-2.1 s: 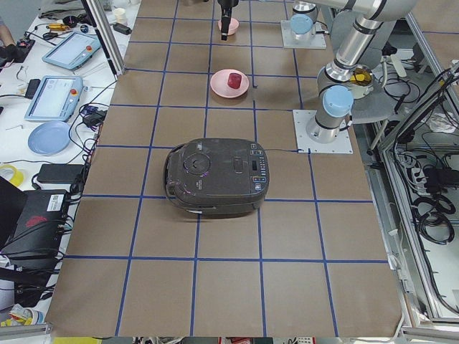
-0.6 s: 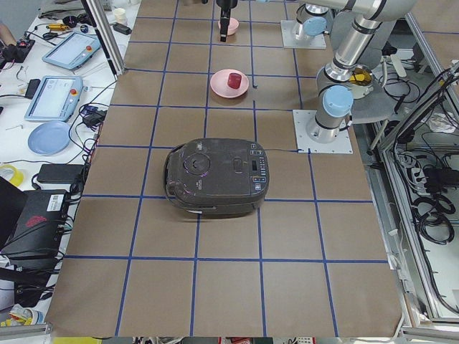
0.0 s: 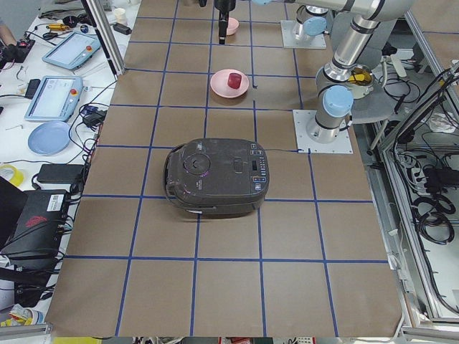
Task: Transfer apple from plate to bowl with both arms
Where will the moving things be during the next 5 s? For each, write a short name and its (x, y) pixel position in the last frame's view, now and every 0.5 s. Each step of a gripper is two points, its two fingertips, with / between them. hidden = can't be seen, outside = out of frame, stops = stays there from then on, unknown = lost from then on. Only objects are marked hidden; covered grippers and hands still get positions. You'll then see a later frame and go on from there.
red apple: (235, 80) (235, 80) (235, 80) (235, 80) (235, 80) (235, 80) (235, 80) (233, 79) (230, 77) (227, 70) (224, 60)
small pink bowl: (229, 27) (229, 27) (229, 27) (229, 27) (229, 27) (229, 27) (229, 27) (227, 30) (225, 35) (225, 41) (226, 47)
robot's left gripper: (222, 46)/(223, 32) (222, 48)/(222, 34) (220, 47)/(221, 33) (218, 54)/(219, 41) (218, 61)/(218, 48) (226, 78)/(227, 66) (232, 85)/(233, 73) (234, 90)/(235, 78) (232, 89)/(233, 79) (223, 77)/(223, 67) (219, 65)/(216, 55)
robot's right gripper: outside outside outside outside (226, 16)/(226, 9) (229, 28)/(229, 21) (230, 29)/(230, 26) (233, 23)/(233, 22) (229, 32)/(229, 31) (229, 49)/(229, 49) (227, 52)/(228, 49)

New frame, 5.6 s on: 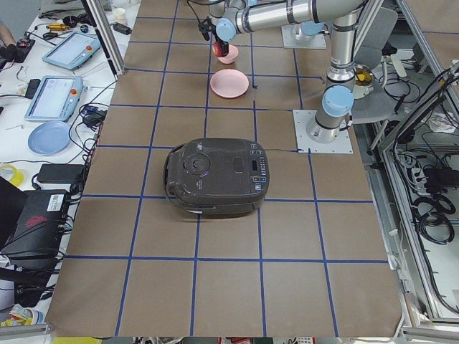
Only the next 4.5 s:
robot's left gripper: (224, 58)/(218, 47) (229, 53)/(222, 43) (230, 57)/(224, 48) (229, 57)/(223, 46) (224, 53)/(219, 41) (216, 39)/(215, 25) (218, 40)/(218, 26) (222, 41)/(223, 27) stops
robot's right gripper: (217, 27)/(219, 20) (217, 13)/(219, 5) (218, 9)/outside (217, 7)/outside (215, 1)/outside outside stops

